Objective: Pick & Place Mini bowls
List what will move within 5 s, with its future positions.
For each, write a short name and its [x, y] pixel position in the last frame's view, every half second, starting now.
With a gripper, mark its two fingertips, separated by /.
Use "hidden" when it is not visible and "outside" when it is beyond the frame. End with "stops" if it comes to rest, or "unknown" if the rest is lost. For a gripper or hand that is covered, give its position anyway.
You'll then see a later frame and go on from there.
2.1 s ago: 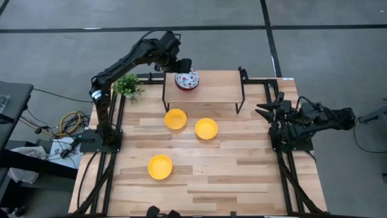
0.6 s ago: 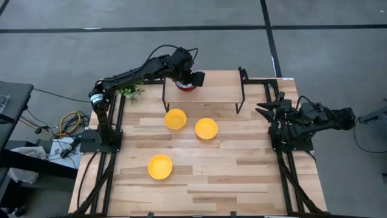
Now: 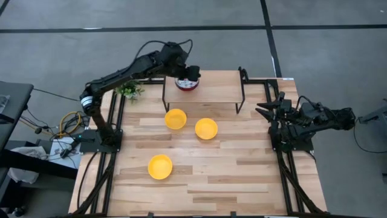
robot's left gripper: [196, 76]/[201, 77] [183, 103]/[187, 105] [166, 133]/[170, 134] [163, 143]/[167, 146] [162, 145]/[165, 148] [162, 145]/[166, 148] [162, 148]/[166, 150] [159, 156]/[164, 160] [152, 155]/[157, 158] [152, 158]/[157, 161] [151, 158]/[155, 161]

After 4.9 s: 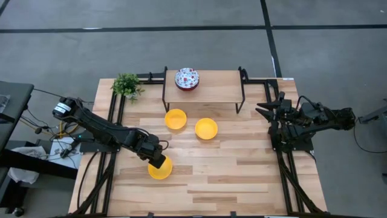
yellow mini bowl: [160, 167] [160, 167] [160, 167] [162, 168] [166, 167] [175, 156] [188, 135] [204, 123] [222, 105] [219, 83] [218, 74]
robot's left gripper: [151, 158]/[156, 161] [152, 160]/[156, 163] [153, 160]/[156, 162] [154, 161]/[155, 162] [157, 163]/[157, 163] [167, 152]/[167, 152] [179, 130]/[179, 130] [195, 119]/[196, 119] [212, 97]/[212, 97] [209, 74]/[209, 74] [207, 68]/[207, 68]
robot's right gripper: [255, 108]/[256, 105] [255, 108]/[256, 105] [255, 108]/[256, 105] [255, 108]/[256, 105] [256, 106]/[257, 102] [256, 105]/[256, 103] [250, 107]/[250, 104] [248, 107]/[249, 104] [249, 105]/[250, 102] [252, 94]/[253, 91] [240, 87]/[247, 82]

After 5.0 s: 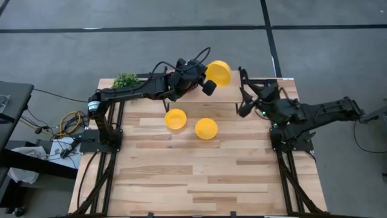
yellow mini bowl: [218, 74] [219, 78] [221, 82] [222, 82] [223, 83] [223, 87] [226, 90] [227, 86] [221, 83] stops
robot's left gripper: [207, 68]/[207, 68] [209, 71]/[209, 71] [211, 75]/[211, 75] [212, 76]/[212, 76] [212, 77]/[213, 77] [209, 72]/[214, 79] [192, 71]/[200, 80] [176, 98]/[182, 107] [172, 110]/[177, 119] stops
robot's right gripper: [240, 87]/[247, 82] [232, 83]/[241, 77] [231, 82]/[239, 76] [232, 81]/[235, 79] [234, 79]/[234, 79] [233, 81]/[233, 81] [233, 80]/[233, 80] [232, 80]/[232, 80] [226, 76]/[226, 76] stops

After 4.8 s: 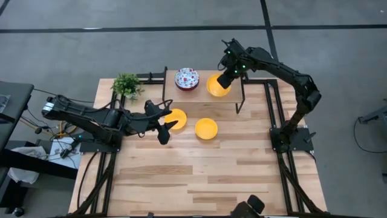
robot's left gripper: [173, 112]/[178, 121] [174, 112]/[179, 121] [174, 112]/[179, 122] [174, 112]/[179, 122] [174, 112]/[179, 121] [174, 112]/[179, 121] [174, 112]/[179, 122] [174, 112]/[179, 122] [173, 115]/[177, 124] [164, 118]/[167, 127] [159, 121]/[161, 130]
robot's right gripper: [223, 78]/[223, 78] [223, 74]/[223, 74] [223, 75]/[223, 75] [223, 75]/[223, 75] [224, 76]/[224, 75] [223, 76]/[225, 75] [224, 76]/[226, 74] [229, 78]/[231, 76] [230, 83]/[232, 80] [229, 106]/[230, 103] [221, 124]/[222, 121]

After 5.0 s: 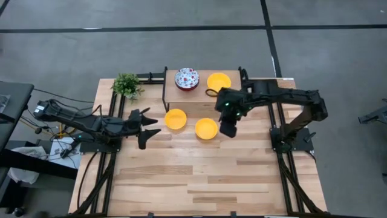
yellow mini bowl: [206, 129] [206, 129] [206, 129] [206, 129] [206, 129] [206, 129] [206, 129] [206, 131] [205, 137] [207, 138] [217, 110]
robot's left gripper: [159, 121]/[161, 130] [158, 127]/[159, 135] [159, 133]/[158, 142] [159, 133]/[157, 142] [159, 133]/[157, 143] [158, 135]/[155, 145] stops
robot's right gripper: [221, 124]/[222, 121] [221, 130]/[223, 128] [222, 132]/[225, 131] [216, 132]/[219, 132] [215, 131]/[218, 132] [213, 129]/[220, 130] [212, 132]/[219, 133] [213, 133]/[217, 133] [215, 136]/[215, 136] [206, 141]/[206, 141] [225, 100]/[225, 100]

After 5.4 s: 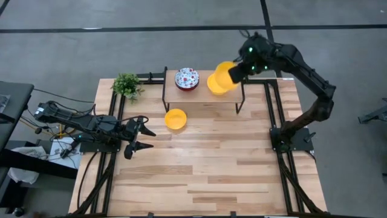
yellow mini bowl: [228, 75] [222, 74] [220, 77] [220, 78] [220, 79] stops
robot's right gripper: [236, 70]/[236, 70] [230, 66]/[230, 66] [225, 72]/[225, 72] [227, 73]/[227, 73] [226, 73]/[226, 73] [226, 74]/[226, 74] [226, 75]/[227, 74] [225, 74]/[227, 73] [224, 71]/[224, 71] [225, 74]/[226, 74] [224, 75]/[227, 73]

